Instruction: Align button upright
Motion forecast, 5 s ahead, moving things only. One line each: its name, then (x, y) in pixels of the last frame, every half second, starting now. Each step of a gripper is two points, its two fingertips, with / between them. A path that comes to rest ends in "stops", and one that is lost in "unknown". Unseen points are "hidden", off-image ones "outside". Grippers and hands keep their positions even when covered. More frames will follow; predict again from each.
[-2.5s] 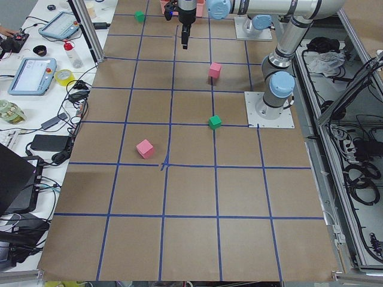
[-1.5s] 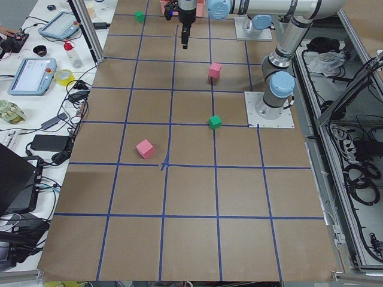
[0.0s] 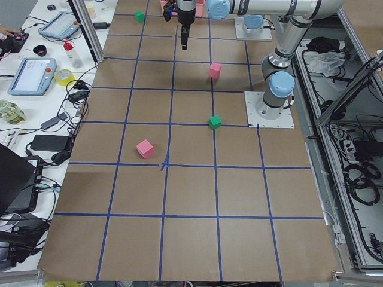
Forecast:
robot's right gripper: outside outside outside outside (180, 2)/outside (181, 6)/outside (182, 9)/(185, 2) (184, 9)/(186, 5) outside outside (168, 6)/(169, 2)

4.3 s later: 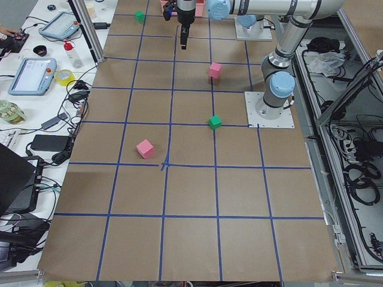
robot's left gripper: (184, 50)/(186, 38) (184, 50)/(186, 38) (184, 50)/(186, 38) (184, 50)/(186, 38) (184, 50)/(186, 38) (184, 50)/(186, 38) (184, 50)/(186, 38) (183, 51)/(185, 39) (181, 61)/(183, 49) (179, 72)/(182, 61) (169, 67)/(173, 57)
robot's right gripper: outside outside (164, 21)/(165, 17) (158, 46)/(160, 43) (159, 60)/(162, 57) (161, 65)/(163, 62) (160, 65)/(162, 62) (158, 63)/(163, 57) (164, 47)/(166, 38) (177, 15)/(177, 7) (180, 3)/outside

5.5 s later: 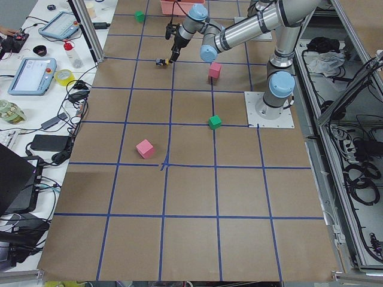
yellow-capped push button: (162, 62) (162, 62) (162, 62) (162, 62) (162, 62) (162, 62) (162, 60) (161, 58) (162, 53) (170, 52) (173, 52)
robot's left gripper: (170, 63)/(172, 52) (171, 63)/(173, 54) (165, 64)/(168, 56) (165, 64)/(167, 56) (165, 66)/(166, 58) (164, 66)/(165, 60) (164, 65)/(165, 61) (163, 61)/(165, 57) (164, 55)/(165, 51) (174, 53)/(173, 49) (178, 50)/(175, 46)

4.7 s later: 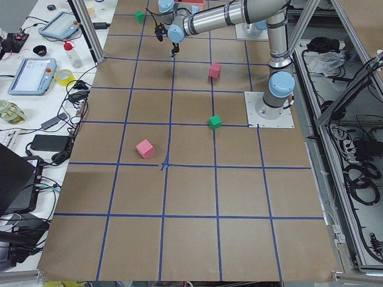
robot's left gripper: (177, 53)/(176, 48) (177, 51)/(174, 47) (178, 54)/(174, 50) (178, 54)/(174, 50) (178, 55)/(172, 50) (176, 54)/(167, 45) (170, 53)/(165, 40) (176, 51)/(177, 38) (182, 41)/(186, 29) (182, 41)/(187, 29) (177, 44)/(180, 33)

